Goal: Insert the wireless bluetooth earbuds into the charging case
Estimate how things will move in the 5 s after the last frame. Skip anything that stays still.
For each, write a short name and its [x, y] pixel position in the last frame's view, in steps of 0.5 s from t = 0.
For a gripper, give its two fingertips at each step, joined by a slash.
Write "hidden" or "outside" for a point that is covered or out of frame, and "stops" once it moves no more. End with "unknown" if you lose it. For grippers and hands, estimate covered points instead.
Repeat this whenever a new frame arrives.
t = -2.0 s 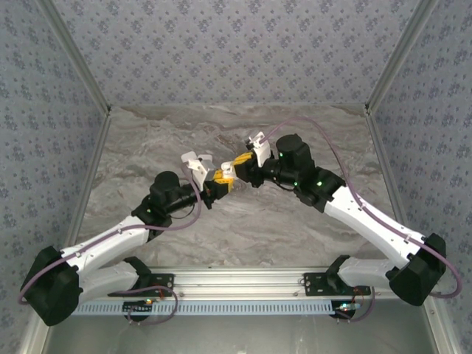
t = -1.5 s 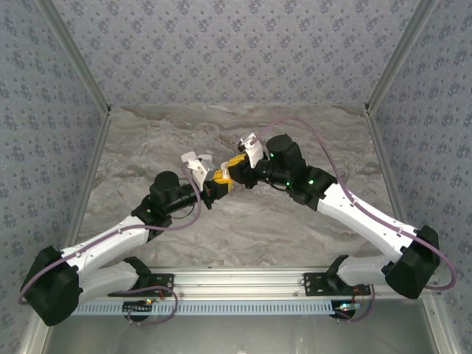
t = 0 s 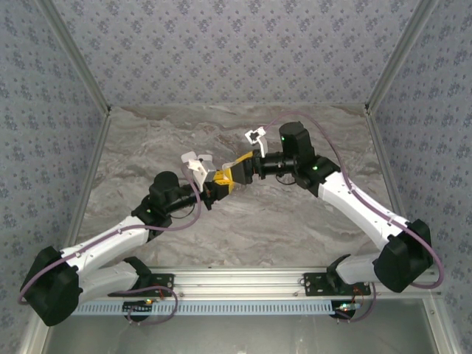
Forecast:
white charging case: [230, 171] [230, 173] [208, 176] [185, 178] [189, 177] [189, 177] [189, 177] [189, 177] [189, 177] [189, 177] hidden
pink charging case: hidden hidden hidden [205, 179] [205, 179] [205, 179] [205, 179] [205, 179] [205, 179] [217, 173] [234, 164]
robot's left gripper: [231, 177]/[234, 180] [231, 176]/[234, 180] [202, 166]/[205, 167] [185, 182]/[187, 180] [185, 182]/[194, 178] [164, 171]/[183, 164] [147, 181]/[168, 173] [146, 185]/[166, 175] [146, 185]/[166, 175] [158, 181]/[176, 174] [203, 165]/[213, 168]
robot's right gripper: [225, 172]/[235, 164] [231, 173]/[242, 162] [269, 159]/[292, 153] [270, 163]/[290, 161] [268, 165]/[288, 162] [237, 176]/[254, 160] [215, 181]/[222, 159] [208, 190]/[211, 171] [209, 186]/[210, 176] [221, 182]/[223, 172] [242, 170]/[246, 160]

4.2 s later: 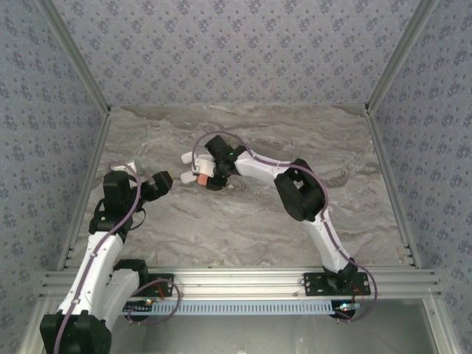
pink charging case: [205, 179] [225, 169] [235, 163] [235, 164] [235, 165] [235, 165] [235, 165] [235, 167] [233, 169] stops
robot's left gripper: [147, 185]/[167, 175] [171, 173]/[186, 169] [215, 166]/[223, 169] [230, 167]/[234, 169] [234, 170]/[237, 171] [235, 169]/[238, 170] [236, 168]/[237, 169] [233, 169]/[235, 172] [230, 169]/[232, 173] stops
robot's right gripper: [210, 185]/[211, 176] [231, 174]/[233, 164] [242, 171]/[246, 159] [240, 172]/[243, 161] [240, 172]/[244, 161] [240, 173]/[243, 162] [239, 175]/[244, 160] [252, 166]/[264, 144] [239, 174]/[249, 153] [237, 165]/[247, 146] [244, 154]/[256, 138]

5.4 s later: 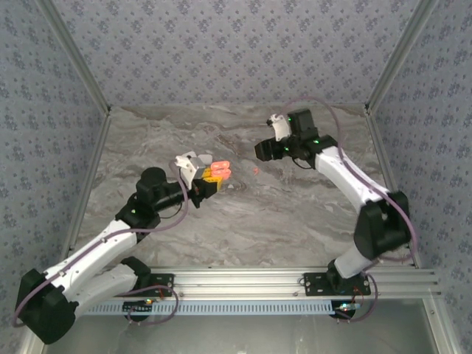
pink charging case: [221, 170] [219, 170] [219, 170] [220, 171] [223, 173] [227, 175] [228, 176] [229, 176] [229, 176] [228, 173] [220, 172]
pink earbud: [256, 170] [256, 170] [256, 170] [255, 169] [252, 164] [248, 160] [244, 163] [239, 169] [235, 175] [233, 173] [225, 172]
robot's left gripper: [218, 174]/[221, 178] [217, 174]/[220, 177] [217, 174]/[219, 178] [217, 175]/[219, 178] [216, 174]/[219, 178] [224, 178]/[227, 181] [227, 181]/[229, 185] [227, 181]/[229, 185] [227, 180]/[229, 184] [226, 177]/[228, 180] [207, 174]/[210, 177]
robot's right gripper: [256, 150]/[270, 145] [254, 166]/[264, 165] [253, 169]/[260, 168] [253, 170]/[258, 169] [256, 169]/[260, 169] [253, 148]/[255, 144] [238, 167]/[239, 162] [236, 173]/[237, 169] [235, 177]/[237, 171] [242, 167]/[249, 153] [239, 164]/[248, 158]

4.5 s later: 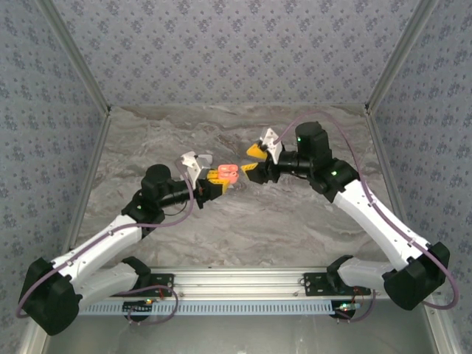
pink charging case: [228, 173] [220, 172] [212, 172] [207, 171] [207, 171] [206, 171] stops
pink earbud: [233, 173] [225, 172] [217, 171] [212, 170] stops
robot's left gripper: [226, 177]/[228, 181] [207, 174]/[210, 177] [205, 175]/[209, 179] [205, 175]/[209, 178] [205, 175]/[209, 178] [204, 175]/[207, 178] stops
robot's right gripper: [242, 168]/[248, 154] [239, 164]/[249, 158] [223, 170]/[231, 164] [224, 178]/[232, 173] [222, 183]/[229, 178] [225, 179]/[232, 174] [229, 168]/[238, 162] [224, 171]/[233, 165] [219, 176]/[227, 171] [214, 182]/[222, 176] [212, 173]/[220, 166]

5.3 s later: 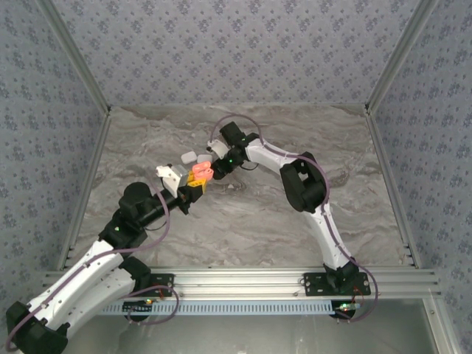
pink charging case: [203, 172] [203, 172] [203, 172] [202, 172] [201, 172] [201, 172] [202, 173] [202, 173] [203, 174] [209, 173] [220, 175]
pink earbud: hidden hidden hidden hidden hidden hidden hidden hidden [219, 186] [240, 163] [233, 168]
robot's left gripper: [201, 176]/[205, 179] [201, 176]/[205, 179] [201, 176]/[205, 179] [201, 176]/[204, 179] [200, 176]/[203, 179] [200, 176]/[203, 180] [200, 177]/[203, 180] [200, 177]/[204, 181] [201, 177]/[205, 181] [206, 176]/[210, 180] [222, 180]/[224, 183]
robot's right gripper: [213, 175]/[222, 168] [217, 182]/[225, 175] [213, 188]/[220, 181] [215, 185]/[223, 178] [211, 172]/[220, 165] [211, 176]/[218, 170] [211, 179]/[217, 174] [213, 181]/[218, 176] [217, 180]/[219, 178] [246, 157]/[247, 156] [234, 169]/[236, 166]

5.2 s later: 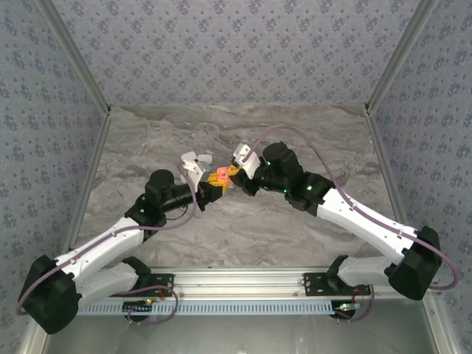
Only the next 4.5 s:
pink charging case: [225, 176] [225, 176] [225, 176] [226, 176] [225, 175] [226, 176] [224, 182] [221, 194] [223, 202] [223, 201]
robot's left gripper: [224, 179]/[227, 183] [225, 179]/[228, 183] [225, 180]/[228, 184] [224, 179]/[227, 182] [224, 178]/[227, 182] [224, 178]/[227, 182] [222, 179]/[225, 182] [218, 199]/[222, 199] [219, 202]/[223, 203] [204, 196]/[221, 195]
robot's right gripper: [229, 172]/[231, 169] [225, 172]/[227, 169] [222, 177]/[225, 172] [229, 168]/[241, 148] [221, 177]/[232, 163] [223, 184]/[231, 168] [240, 171]/[260, 157] [267, 165]/[291, 161] [268, 165]/[292, 161] [280, 163]/[306, 160]

